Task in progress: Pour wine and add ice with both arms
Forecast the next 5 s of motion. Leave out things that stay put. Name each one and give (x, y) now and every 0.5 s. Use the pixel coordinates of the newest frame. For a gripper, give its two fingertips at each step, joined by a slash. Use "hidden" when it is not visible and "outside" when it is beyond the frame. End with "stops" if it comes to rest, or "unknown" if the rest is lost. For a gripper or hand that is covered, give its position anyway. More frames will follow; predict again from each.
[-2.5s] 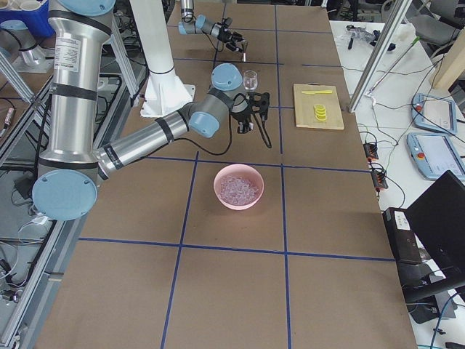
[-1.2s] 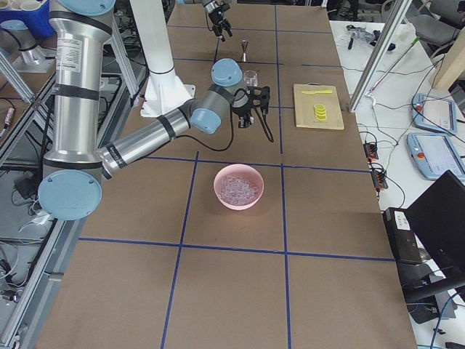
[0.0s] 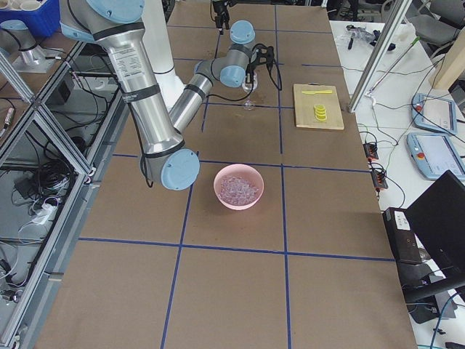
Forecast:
robot's left gripper: (226, 30)/(221, 35) (229, 24)/(224, 29) (231, 17)/(227, 22) (235, 14)/(230, 19) (246, 6)/(242, 12) outside/(263, 1) outside/(278, 4) outside outside outside outside
robot's right gripper: (251, 76)/(251, 81) (248, 68)/(248, 73) (248, 68)/(247, 73) (247, 68)/(247, 73) (247, 62)/(246, 76) (252, 61)/(251, 78) (264, 76)/(265, 92) (282, 110)/(286, 125) (294, 152)/(302, 169) (299, 182)/(310, 202) (287, 202)/(295, 226)

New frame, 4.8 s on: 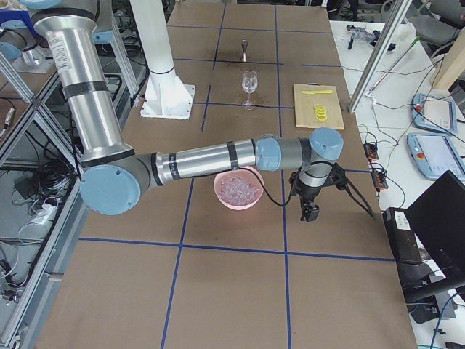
robot's right gripper: (291, 198)/(301, 221) (287, 201)/(292, 226) (285, 204)/(287, 230) (276, 214)/(278, 241) (264, 226)/(264, 253) (262, 227)/(262, 255) stops

